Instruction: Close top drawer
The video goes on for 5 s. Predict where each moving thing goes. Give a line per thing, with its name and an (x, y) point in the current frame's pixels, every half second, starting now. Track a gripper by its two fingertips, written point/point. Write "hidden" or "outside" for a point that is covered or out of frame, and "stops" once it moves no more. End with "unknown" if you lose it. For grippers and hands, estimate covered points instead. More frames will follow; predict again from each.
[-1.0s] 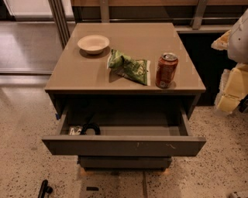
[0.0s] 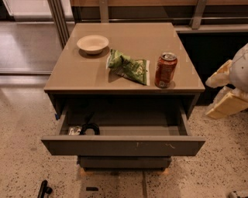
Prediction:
robot gripper with yellow fingers: (206, 83)/(204, 115) (202, 112)/(201, 123) (200, 122)/(200, 126) (194, 140)/(194, 144) (183, 163)/(184, 167) (182, 163)/(184, 168) (179, 162)/(180, 167) (168, 160)/(169, 165) (167, 160)/(169, 165) (165, 156)/(165, 160) (162, 151)/(162, 155)

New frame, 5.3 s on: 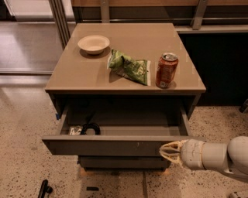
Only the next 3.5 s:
gray top drawer: (124, 127) (124, 123) (124, 119) (124, 115) (124, 111) (124, 110) stops
robot gripper with yellow fingers: (160, 148)/(160, 152) (159, 143)/(159, 146) (159, 138)/(159, 141) (158, 132)/(158, 135) (157, 126)/(157, 129) (155, 123)/(155, 126) (158, 129)/(158, 132) (163, 135)/(163, 138)

